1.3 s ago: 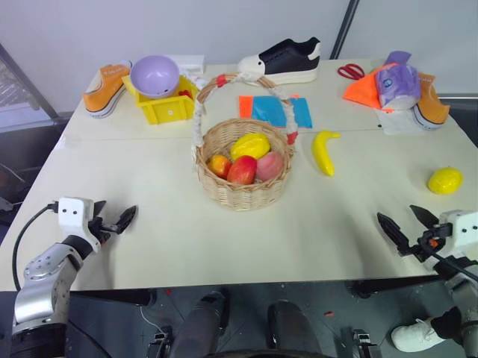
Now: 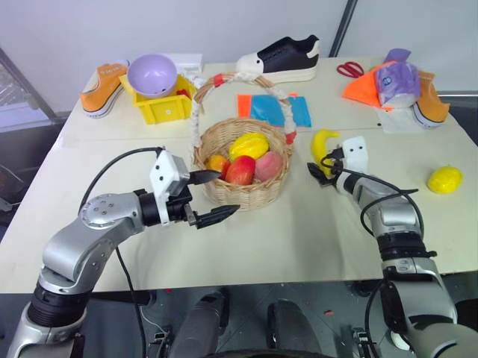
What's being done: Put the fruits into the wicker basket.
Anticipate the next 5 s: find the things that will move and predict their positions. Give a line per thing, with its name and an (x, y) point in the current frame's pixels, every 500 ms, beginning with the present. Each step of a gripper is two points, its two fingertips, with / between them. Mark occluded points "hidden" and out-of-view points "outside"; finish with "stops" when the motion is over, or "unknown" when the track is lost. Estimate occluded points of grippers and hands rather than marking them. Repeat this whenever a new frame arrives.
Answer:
yellow banana: (321, 151) (332, 173) (298, 178) (242, 164) (230, 162) (228, 163) (228, 163) (222, 163) (224, 166) (221, 164) (266, 150)
yellow lemon: (444, 181) (444, 181) (444, 181) (444, 181) hidden (444, 181) (444, 179) (400, 158) (261, 145) (253, 168) (298, 168)
wicker basket: (243, 155) (243, 155) (243, 155) (243, 155) (243, 155) (243, 155) (243, 155) (238, 155) (238, 155) (239, 155) (284, 148)
left gripper: (222, 174)/(240, 206) (201, 173)/(220, 201) (186, 168)/(205, 193) (197, 166)/(218, 193) (238, 169)/(257, 202) (262, 170)/(279, 206) (265, 171)/(283, 207) (246, 171)/(264, 205) (202, 165)/(221, 194) (198, 164)/(218, 192) (210, 161)/(229, 189)
right gripper: (307, 163)/(329, 155) (329, 187)/(346, 178) (303, 198)/(317, 185) (252, 186)/(267, 160) (325, 181)/(353, 163) (406, 174)/(434, 165) (427, 174)/(449, 161) (386, 163)/(412, 155) (251, 157)/(276, 139) (244, 170)/(266, 138) (306, 162)/(324, 134)

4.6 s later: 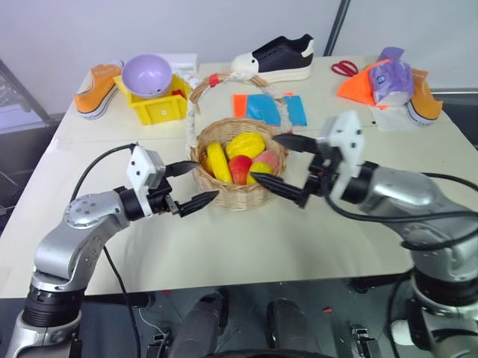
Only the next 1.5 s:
yellow banana: (220, 163) (277, 147) (335, 131) (370, 123)
yellow lemon: (259, 174) (307, 166) (355, 159) (385, 156)
wicker basket: (239, 155) (296, 146) (352, 136) (388, 132)
left gripper: (199, 164)/(220, 192) (212, 160)/(232, 189) (225, 156)/(244, 185) (234, 153)/(252, 183)
right gripper: (249, 173)/(272, 138) (320, 160)/(337, 133) (390, 146)/(402, 128) (435, 138)/(441, 125)

